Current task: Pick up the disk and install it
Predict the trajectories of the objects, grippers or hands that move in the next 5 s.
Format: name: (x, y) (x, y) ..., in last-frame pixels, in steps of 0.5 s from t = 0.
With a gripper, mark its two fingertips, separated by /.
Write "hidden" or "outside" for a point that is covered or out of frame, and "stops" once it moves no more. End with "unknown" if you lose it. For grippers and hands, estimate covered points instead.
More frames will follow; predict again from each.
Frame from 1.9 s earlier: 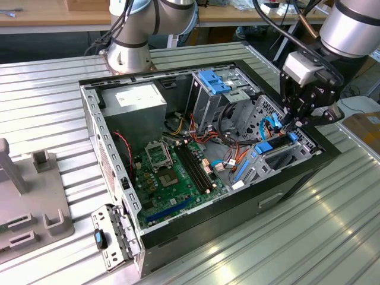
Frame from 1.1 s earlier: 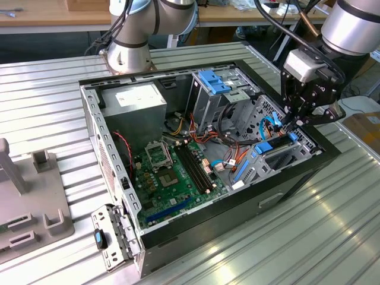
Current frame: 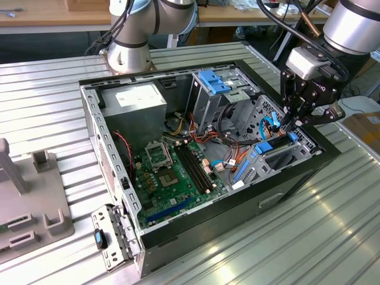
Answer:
gripper: (287, 123)/(292, 128) (287, 123)/(292, 128) (288, 123)/(292, 128) (287, 125)/(292, 130) (287, 127)/(292, 132) (286, 126)/(291, 131) (282, 122)/(287, 127) (286, 121)/(291, 126) (288, 120)/(293, 124) (291, 116)/(296, 121) (289, 116)/(293, 121)

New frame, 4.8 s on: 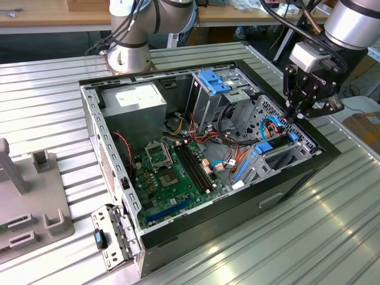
gripper: (289, 117)/(294, 121) (290, 114)/(295, 118) (285, 116)/(290, 121) (285, 118)/(290, 123) (285, 119)/(290, 124) (284, 120)/(289, 125) (284, 121)/(289, 126) (281, 120)/(290, 130) (279, 123)/(288, 132) (283, 127)/(285, 129) (283, 127)/(285, 129)

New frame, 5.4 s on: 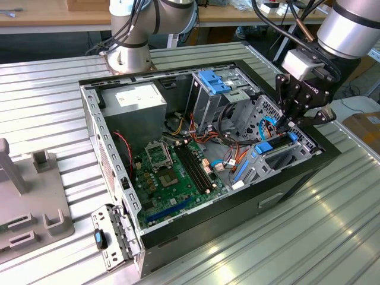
gripper: (282, 127)/(284, 129) (282, 128)/(284, 130) (281, 127)/(283, 129) (282, 129)/(284, 131) (281, 130)/(283, 132) (281, 130)/(283, 132) (281, 131)/(283, 133) (282, 132)/(284, 134) (281, 133)/(283, 135) stops

